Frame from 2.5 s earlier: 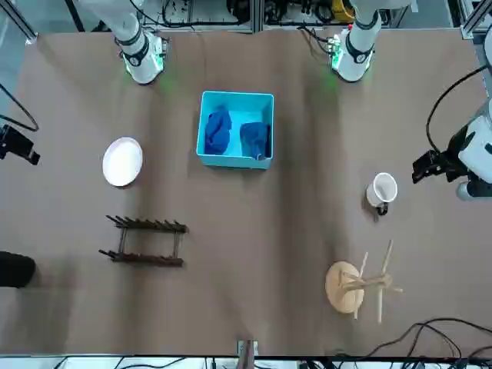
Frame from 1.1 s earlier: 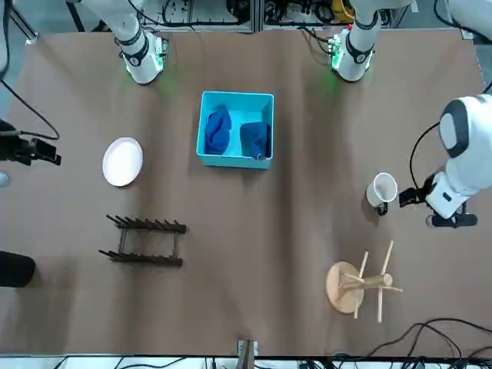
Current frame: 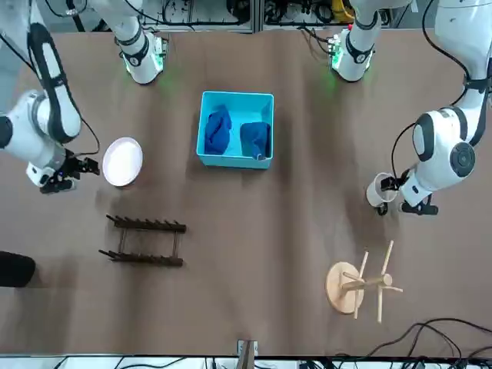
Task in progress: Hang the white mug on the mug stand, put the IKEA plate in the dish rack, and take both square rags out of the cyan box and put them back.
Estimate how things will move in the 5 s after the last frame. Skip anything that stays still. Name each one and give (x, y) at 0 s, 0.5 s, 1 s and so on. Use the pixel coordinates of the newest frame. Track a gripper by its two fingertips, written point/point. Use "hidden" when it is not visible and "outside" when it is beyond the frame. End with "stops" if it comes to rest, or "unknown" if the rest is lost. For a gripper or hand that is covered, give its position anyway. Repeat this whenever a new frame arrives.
white mug: (381, 191) (381, 191) (382, 197) (402, 219) (415, 243) (411, 261) (405, 267) (395, 269) (385, 273) (379, 290) (379, 286)
white plate: (122, 161) (122, 161) (122, 161) (122, 162) (122, 170) (116, 171) (86, 154) (73, 161) (69, 191) (73, 223) (82, 230)
left gripper: (99, 174)/(79, 178) (106, 176)/(88, 182) (110, 177)/(94, 184) (110, 179)/(102, 182) (108, 180)/(104, 182) (99, 176)/(96, 178) (63, 155)/(60, 159) (59, 152)/(55, 156) (72, 176)/(68, 179) (81, 207)/(77, 209) (88, 213)/(84, 215)
right gripper: (382, 189)/(402, 191) (385, 191)/(399, 192) (390, 196)/(395, 197) (412, 215)/(415, 216) (427, 237)/(431, 239) (424, 256)/(428, 258) (416, 264)/(419, 266) (406, 268)/(410, 270) (397, 269)/(403, 272) (390, 268)/(408, 276) (385, 243)/(408, 250)

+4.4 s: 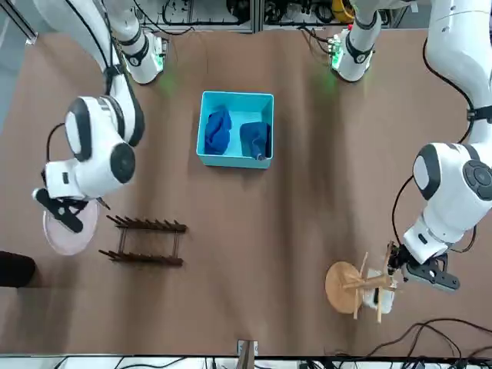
white plate: (71, 221) (81, 230) (86, 231) (92, 232) (96, 233) (99, 233) (102, 234) (105, 233) (105, 241) stops
blue rag: (255, 140) (255, 140) (255, 140) (255, 140) (255, 140) (255, 140) (255, 140) (255, 140) (256, 141) (268, 143) (290, 146)
left gripper: (80, 205)/(76, 208) (87, 213)/(83, 214) (92, 216)/(88, 217) (97, 218)/(93, 220) (101, 220)/(97, 222) (104, 221)/(100, 223) (106, 223)/(102, 224) (107, 223)/(103, 224) (110, 223)/(91, 221) (111, 226)/(90, 224) (112, 228)/(90, 227)
right gripper: (389, 272)/(406, 280) (392, 253)/(416, 261) (355, 202)/(378, 208) (317, 151)/(341, 155) (273, 128)/(295, 132) (245, 132)/(265, 134) (243, 141)/(261, 142) (247, 141)/(261, 142) (253, 141)/(257, 141) (265, 140)/(269, 141) (287, 141)/(291, 142)

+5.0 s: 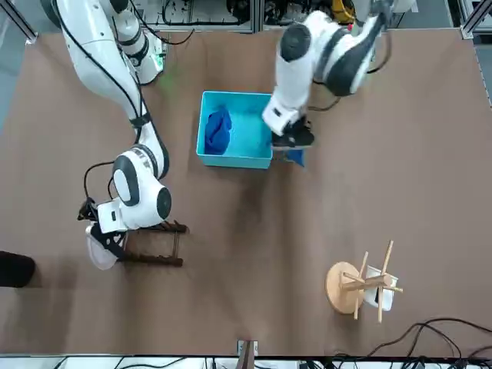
blue rag: (290, 146) (316, 155) (332, 164) (337, 169) (359, 169) (397, 167) (388, 178) (355, 180) (346, 177) (367, 167) (392, 159)
left gripper: (112, 228)/(90, 227) (115, 227)/(93, 227) (126, 224)/(105, 222) (137, 218)/(114, 214) (120, 192)/(91, 188) (115, 146)/(84, 143) (156, 125)/(130, 125) (199, 119)/(179, 122) (225, 124)/(208, 127) (234, 124)/(218, 127) (232, 122)/(223, 124)
right gripper: (287, 141)/(291, 142) (314, 155)/(318, 157) (329, 167)/(333, 169) (333, 172)/(337, 174) (356, 172)/(360, 174) (394, 171)/(397, 172) (382, 182)/(386, 183) (348, 183)/(352, 184) (340, 181)/(344, 183) (363, 176)/(367, 178) (389, 171)/(393, 172)

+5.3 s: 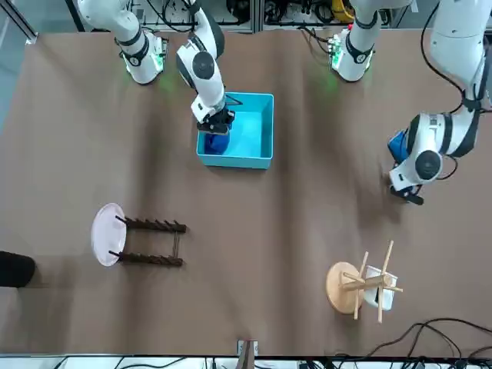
blue rag: (218, 131) (205, 139) (172, 151) (158, 161) (158, 169) (151, 173) (129, 175) (112, 175) (111, 177) (126, 180) (136, 173)
blue rag: (402, 156) (378, 169) (355, 170) (320, 141) (288, 130) (267, 129) (264, 140) (267, 145) (267, 144) (263, 138) (259, 135)
left gripper: (230, 121)/(226, 123) (212, 127)/(208, 129) (174, 134)/(170, 136) (157, 143)/(153, 146) (156, 154)/(153, 157) (146, 161)/(144, 164) (118, 163)/(116, 166) (99, 161)/(98, 165) (103, 163)/(101, 167) (125, 165)/(123, 169) (133, 155)/(131, 159)
right gripper: (400, 168)/(404, 170) (372, 176)/(376, 177) (350, 174)/(354, 175) (317, 137)/(322, 139) (286, 123)/(290, 125) (267, 124)/(270, 126) (263, 136)/(267, 137) (266, 142)/(270, 143) (264, 141)/(267, 142) (254, 130)/(259, 131) (244, 128)/(256, 131)

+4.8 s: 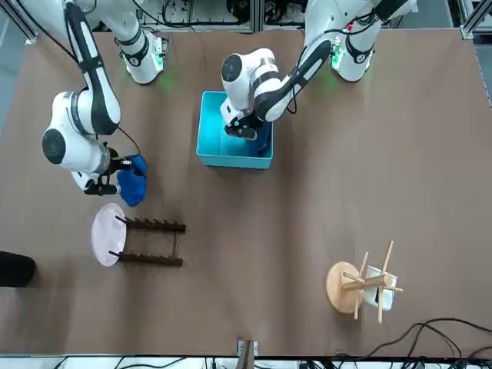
blue rag: (132, 180) (142, 163) (151, 153) (177, 141) (200, 133) (209, 128) (215, 132) (220, 136) stops
left gripper: (132, 163)/(131, 167) (135, 144)/(134, 148) (148, 130)/(147, 134) (179, 117)/(176, 121) (206, 107)/(202, 110) (217, 100)/(212, 103) (221, 102)/(209, 107) (224, 106)/(206, 111) (205, 119)/(185, 121) (134, 146)/(107, 140) (88, 156)/(56, 149)
right gripper: (249, 127)/(255, 128) (242, 134)/(261, 137) (266, 153)/(290, 155) (337, 155)/(370, 157) (401, 142)/(437, 145) (416, 143)/(451, 147) (416, 149)/(451, 154) (416, 155)/(450, 159) stops

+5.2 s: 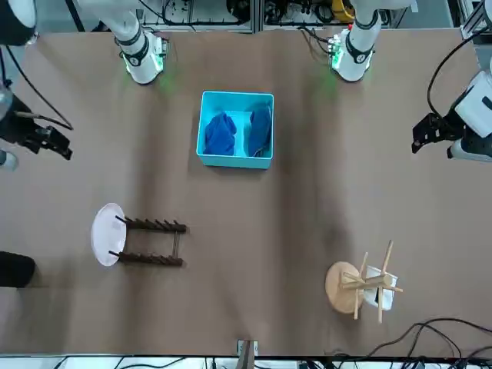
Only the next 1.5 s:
left gripper: (69, 160)/(36, 153) (61, 158)/(27, 152) (55, 156)/(19, 151) (51, 154)/(15, 148)

